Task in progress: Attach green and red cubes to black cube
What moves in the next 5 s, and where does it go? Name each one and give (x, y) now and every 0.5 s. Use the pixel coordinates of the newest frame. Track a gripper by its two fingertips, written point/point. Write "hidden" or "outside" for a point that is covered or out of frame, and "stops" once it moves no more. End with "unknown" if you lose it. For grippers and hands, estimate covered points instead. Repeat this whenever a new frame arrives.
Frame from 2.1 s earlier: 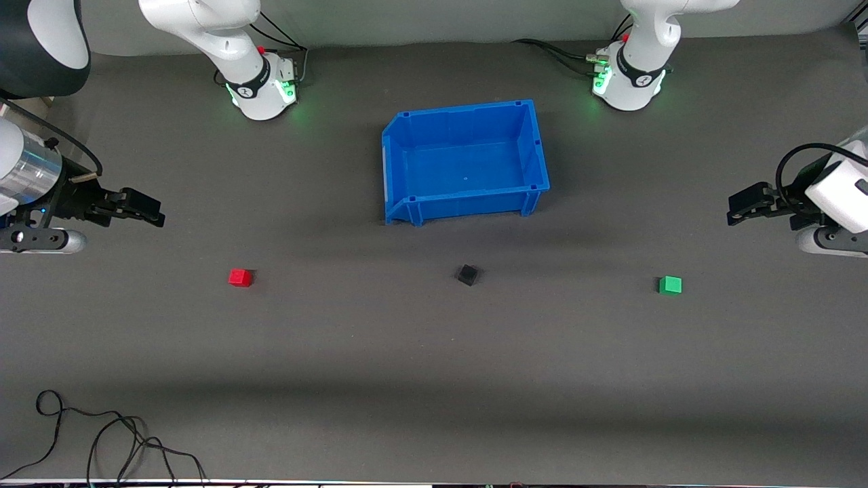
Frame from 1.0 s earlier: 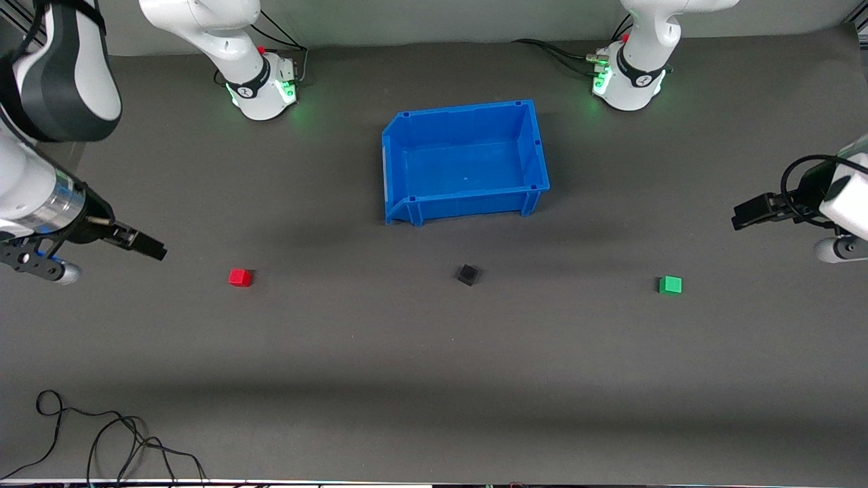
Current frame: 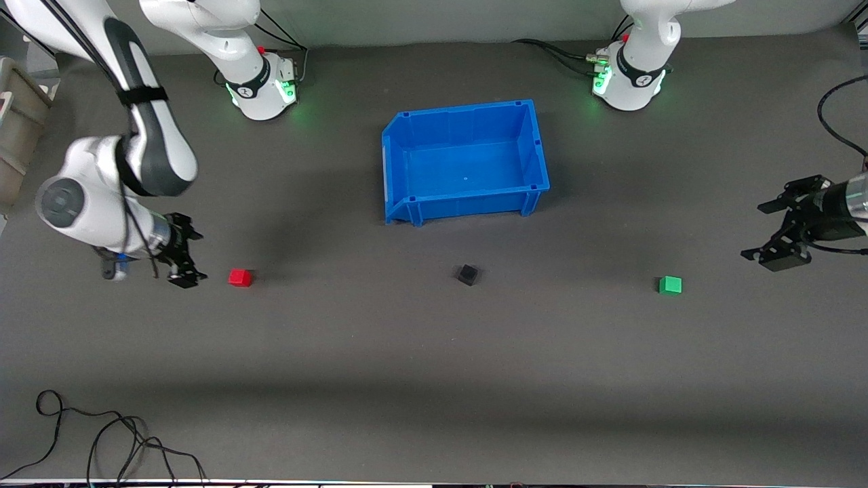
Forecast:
red cube: (240, 278) (240, 278) (240, 278) (240, 278) (240, 278) (239, 280) (238, 282) (236, 284) (306, 276) (373, 286) (410, 290)
green cube: (670, 285) (670, 285) (670, 285) (670, 285) (670, 285) (640, 285) (603, 286) (566, 287) (508, 291) (488, 286) (484, 285)
robot's left gripper: (746, 255)/(761, 212) (751, 273)/(751, 229) (712, 287)/(706, 247) (688, 299)/(683, 262) (673, 295)/(670, 262) (671, 289)/(669, 275) (647, 297)/(646, 282) (567, 298)/(567, 284) (505, 303)/(505, 289) (486, 296)/(486, 282) (477, 287)/(477, 274)
robot's right gripper: (201, 241)/(205, 277) (241, 252)/(242, 287) (240, 254)/(241, 288) (239, 259)/(240, 287) (233, 263)/(235, 287) (231, 262)/(232, 294) (233, 268)/(233, 291) (230, 279)/(230, 294) (298, 273)/(301, 287) (368, 282)/(367, 296) (424, 280)/(423, 295)

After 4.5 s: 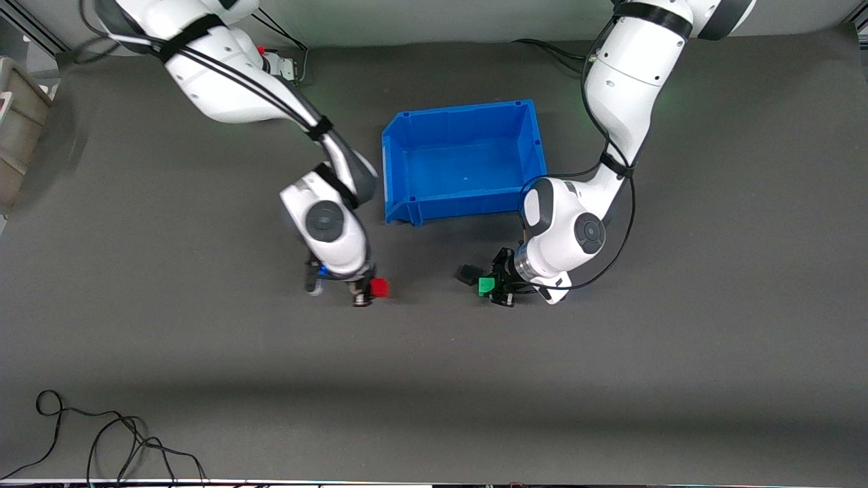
red cube: (378, 287) (413, 290) (433, 291) (437, 290) stops
green cube: (487, 286) (483, 285) (481, 287) (479, 291) (468, 292) stops
black cube: (467, 275) (465, 282) (464, 289) (463, 295) (453, 294) stops
robot's left gripper: (485, 295)/(485, 281) (478, 288)/(478, 275) (483, 296)/(480, 282) (480, 302)/(477, 288) (468, 301)/(465, 288) (469, 309)/(462, 276) (521, 327)/(517, 290) (624, 303)/(640, 267) (681, 269)/(713, 248) (712, 243)/(761, 241) (718, 222)/(774, 224)
robot's right gripper: (374, 281)/(373, 296) (424, 281)/(423, 295) (428, 283)/(427, 298) (430, 284)/(429, 298) (431, 289)/(429, 303) (434, 282)/(429, 313) (381, 274)/(384, 311) (266, 237)/(283, 272) (148, 194)/(188, 215) (117, 196)/(167, 201) (92, 206)/(144, 203)

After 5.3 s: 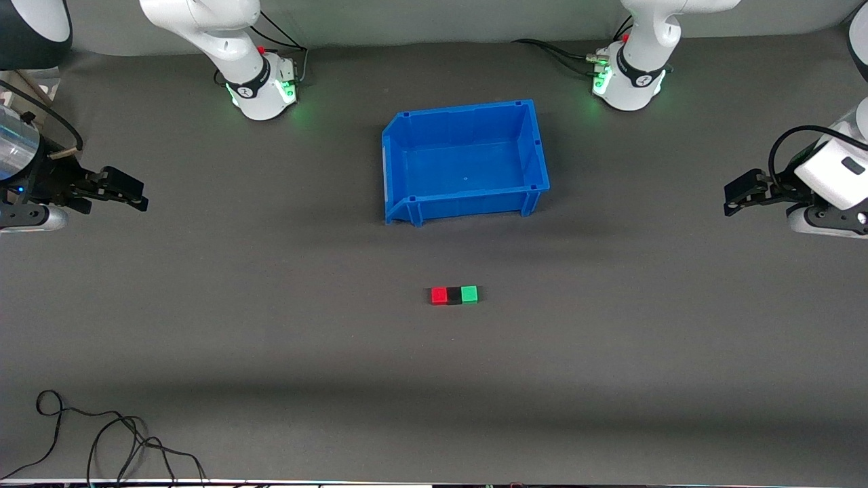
robot's left gripper: (728, 211)/(786, 217) (728, 211)/(786, 217) (726, 214)/(783, 220) (708, 237)/(757, 226) (674, 264)/(706, 237) (651, 292)/(672, 256) (638, 311)/(649, 271) (653, 300)/(673, 262) (742, 243)/(787, 225) (753, 222)/(810, 223) (740, 225)/(800, 231)
robot's right gripper: (94, 209)/(145, 206) (102, 212)/(153, 208) (104, 217)/(154, 213) (103, 226)/(154, 223) (102, 226)/(153, 223) (86, 226)/(136, 225) (95, 234)/(144, 232) (190, 241)/(230, 253) (226, 254)/(254, 281) (173, 243)/(208, 261) (109, 233)/(156, 231)

